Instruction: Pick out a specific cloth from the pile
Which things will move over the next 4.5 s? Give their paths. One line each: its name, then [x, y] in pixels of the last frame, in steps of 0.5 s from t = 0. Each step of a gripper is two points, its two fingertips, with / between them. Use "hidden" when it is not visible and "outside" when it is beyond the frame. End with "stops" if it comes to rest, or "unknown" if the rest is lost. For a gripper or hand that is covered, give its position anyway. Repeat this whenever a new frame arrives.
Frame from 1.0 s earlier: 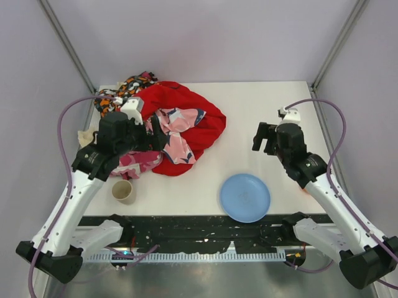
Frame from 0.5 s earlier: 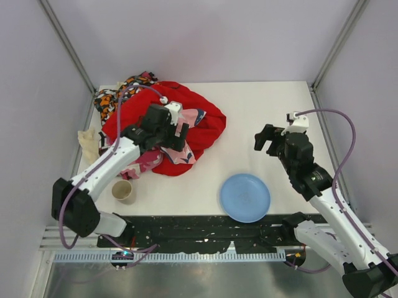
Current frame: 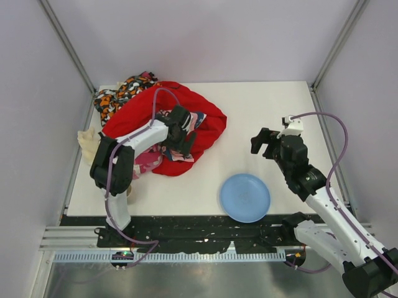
pink and navy patterned cloth: [177, 133] [175, 135] [163, 110] [151, 86] [111, 73] [113, 78] [112, 78] [116, 86] [119, 92] [120, 93]
red cloth: [170, 123] [171, 123] [171, 121] [172, 119] [144, 114] [144, 115] [142, 115] [149, 119] [153, 123] [154, 124]
white cloth: hidden hidden hidden [170, 132] [184, 129] [184, 129] [183, 129] [251, 92] [263, 95] [251, 113]
left gripper: [185, 155]/[194, 133] [190, 157]/[197, 137] [169, 124]/[175, 107] [148, 91]/[153, 76] [100, 102]/[103, 90] [99, 107]/[104, 96] [97, 115]/[103, 106] [98, 128]/[107, 119] [111, 116]/[100, 96] [119, 124]/[101, 97]
right gripper: [253, 153]/[266, 157] [252, 155]/[264, 160] [254, 156]/[265, 161] [256, 156]/[267, 162] [238, 145]/[250, 149] [178, 130]/[191, 130] [185, 136]/[188, 137] [251, 66]/[255, 68] [273, 66]/[277, 68] [257, 101]/[265, 103]

